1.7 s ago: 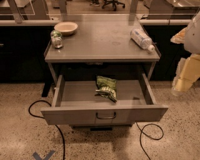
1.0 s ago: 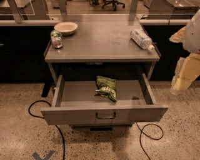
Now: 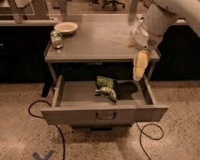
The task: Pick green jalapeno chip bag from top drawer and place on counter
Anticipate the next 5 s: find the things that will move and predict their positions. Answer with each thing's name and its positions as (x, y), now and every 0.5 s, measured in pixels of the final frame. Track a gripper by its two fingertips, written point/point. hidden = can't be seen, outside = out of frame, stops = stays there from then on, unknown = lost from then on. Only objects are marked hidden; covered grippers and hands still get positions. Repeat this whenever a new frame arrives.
robot gripper: (137, 79)/(127, 45) (126, 86)/(117, 55) (115, 93)/(107, 65) (106, 99)/(99, 72) (103, 101)/(97, 74) (100, 105)/(94, 78) (102, 101)/(99, 76) (103, 98)/(104, 74) (104, 100)/(105, 76) (105, 103)/(107, 81) (106, 105)/(108, 84)

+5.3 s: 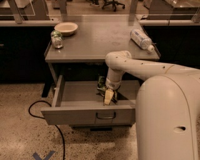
green jalapeno chip bag: (107, 88) (108, 89) (108, 89) (109, 89) (110, 89) (110, 86) (109, 77) (110, 71) (106, 66) (99, 48) (91, 29)
robot gripper: (106, 106)/(108, 84) (107, 104)/(108, 86) (107, 102)/(108, 87) (109, 100)/(109, 89) (110, 97)/(110, 92) (110, 94)/(110, 89) (110, 86)/(110, 81) (111, 81)/(110, 76) (107, 76)/(107, 71) (100, 58)/(100, 52) (94, 40)/(94, 34)

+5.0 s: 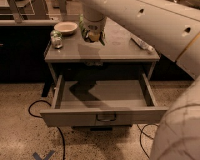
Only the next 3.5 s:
green jalapeno chip bag: (91, 29) (101, 32) (112, 35) (118, 38) (117, 38) (115, 39) (114, 40) (114, 41)
robot gripper: (94, 40)/(94, 34) (104, 42)/(104, 37) (113, 44)/(114, 39) (119, 46)/(120, 41) (118, 47)/(118, 42) (116, 48)/(117, 43) (117, 50)/(116, 41) (117, 56)/(116, 35)

